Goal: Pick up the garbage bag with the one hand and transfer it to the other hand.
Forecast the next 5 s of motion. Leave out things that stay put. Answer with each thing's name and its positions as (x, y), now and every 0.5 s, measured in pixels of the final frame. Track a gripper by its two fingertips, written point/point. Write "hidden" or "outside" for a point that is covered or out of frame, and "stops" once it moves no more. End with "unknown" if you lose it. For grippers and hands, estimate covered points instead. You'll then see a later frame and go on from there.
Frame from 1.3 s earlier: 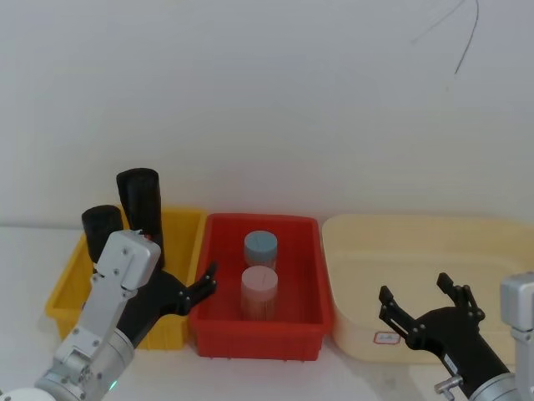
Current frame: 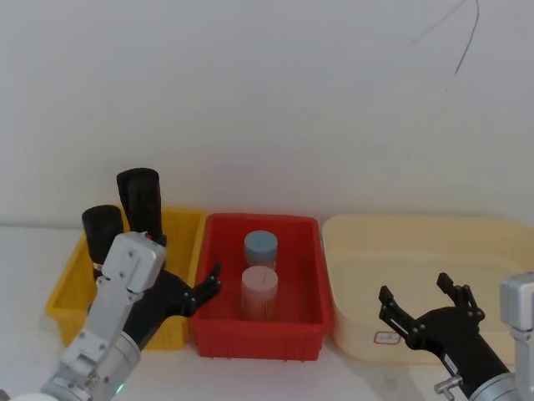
black garbage bag roll: (109, 258) (109, 258) (109, 258) (109, 258) (109, 258) (109, 258) (113, 256) (142, 234) (192, 219) (260, 210) (329, 209)
robot's left gripper: (168, 238)/(220, 267) (152, 247)/(208, 271) (87, 257)/(150, 272) (61, 263)/(123, 271) (68, 247)/(127, 255) (83, 229)/(138, 237) (105, 219)/(137, 223) (133, 195)/(159, 202) (187, 169)/(213, 180) (262, 160)/(287, 175) (339, 164)/(363, 181)

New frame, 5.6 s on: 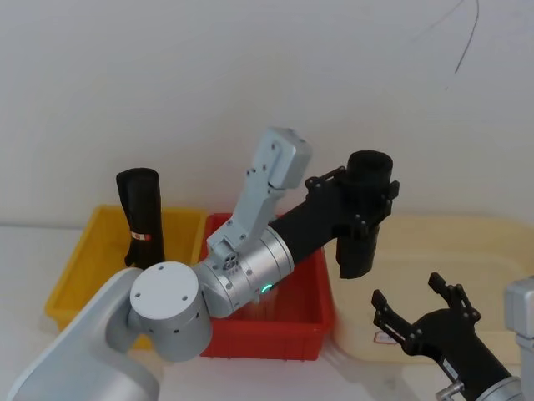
black garbage bag roll: (363, 214) (372, 221) (374, 222) (375, 223) (374, 222) (370, 220) (374, 216) (410, 207) (439, 229) (442, 252) (438, 273)
robot's left gripper: (374, 169)/(398, 187) (384, 175)/(407, 193) (386, 177)/(409, 195) (387, 178)/(410, 195) (387, 178)/(410, 195) (387, 178)/(411, 195) (378, 171)/(422, 204) stops
robot's right gripper: (376, 294)/(430, 276) (375, 292)/(429, 271) (368, 280)/(420, 260) (333, 257)/(383, 238) (321, 240)/(368, 222) (327, 234)/(352, 223) (332, 231)/(357, 221) (366, 218)/(392, 211) (414, 213)/(442, 210) (428, 214)/(478, 208) (450, 183)/(508, 176)

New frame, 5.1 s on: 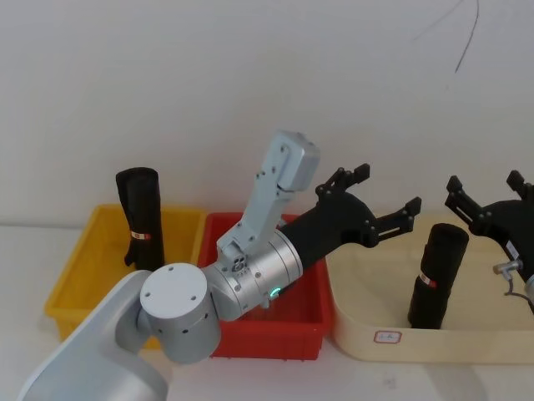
pink-lidded toothpick jar: (259, 292) (259, 292) (259, 292) (259, 292) (259, 292) (259, 292) (259, 292) (259, 292) (259, 292) (257, 290) (273, 270)
robot's left gripper: (372, 168)/(420, 205) (333, 153)/(384, 187) (265, 131)/(321, 162) (181, 116)/(243, 144) (89, 106)/(159, 130) (22, 99)/(99, 120) (1, 97)/(81, 117) outside/(75, 116) stops
robot's right gripper: (452, 180)/(510, 173) (441, 179)/(499, 172) (403, 182)/(458, 172) (351, 189)/(402, 174) (308, 210)/(358, 190) (271, 246)/(317, 218) (257, 275)/(298, 245) (252, 291)/(291, 261) (248, 297)/(284, 267) (246, 295)/(270, 273) (246, 292)/(269, 270)

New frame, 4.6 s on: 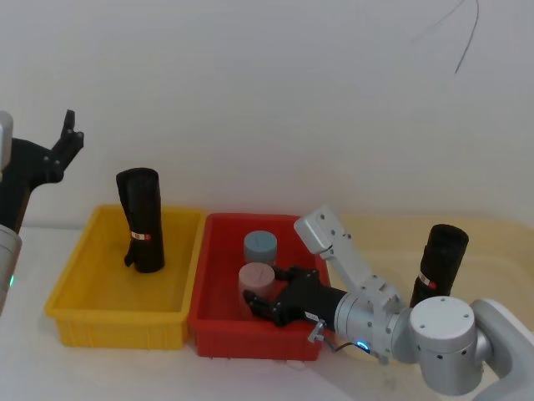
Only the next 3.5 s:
black garbage bag roll: (437, 277) (437, 277) (437, 277) (437, 277) (440, 280) (461, 299) (486, 319) (486, 320)
pink-lidded toothpick jar: (256, 290) (277, 266) (299, 241) (340, 224) (380, 256) (399, 312) stops
robot's right gripper: (246, 296)/(269, 274) (248, 286)/(272, 264) (275, 243)/(302, 224) (336, 214)/(365, 201) (368, 221)/(397, 208) (356, 250)/(399, 228) (345, 217)/(390, 194) (322, 178)/(372, 154)

